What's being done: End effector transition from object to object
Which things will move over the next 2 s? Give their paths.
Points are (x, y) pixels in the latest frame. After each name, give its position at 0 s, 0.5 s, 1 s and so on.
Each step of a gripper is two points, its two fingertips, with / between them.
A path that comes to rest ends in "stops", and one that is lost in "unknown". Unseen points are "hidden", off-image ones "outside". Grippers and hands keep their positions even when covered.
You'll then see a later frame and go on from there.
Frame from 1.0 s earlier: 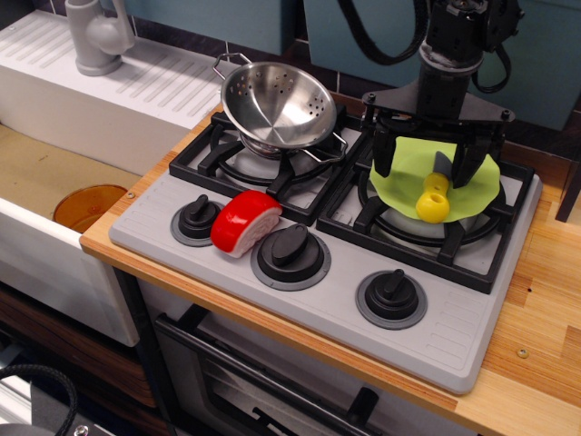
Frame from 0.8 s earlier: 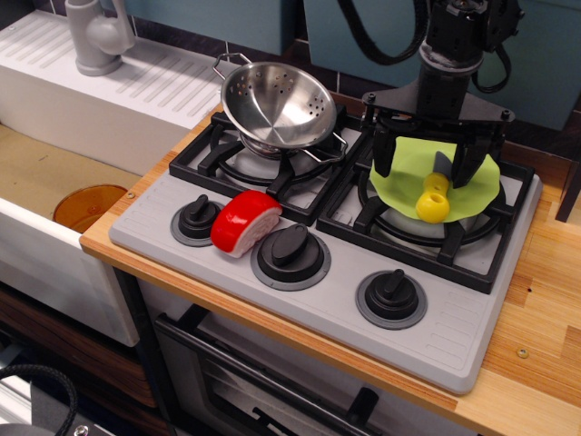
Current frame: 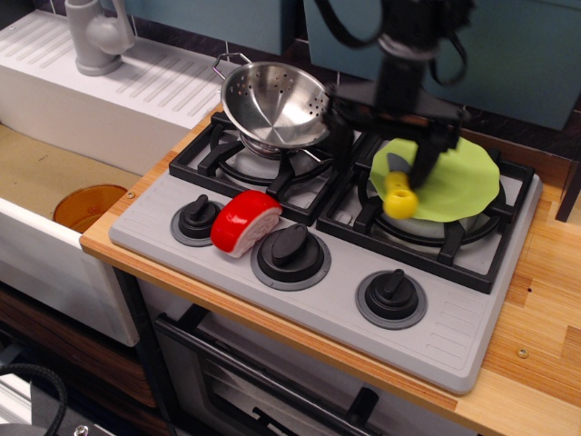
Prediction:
black robot gripper: (341, 171)/(414, 188) (291, 148)/(364, 167) (205, 169)/(276, 192) (213, 195)/(281, 213) (233, 200)/(298, 216)

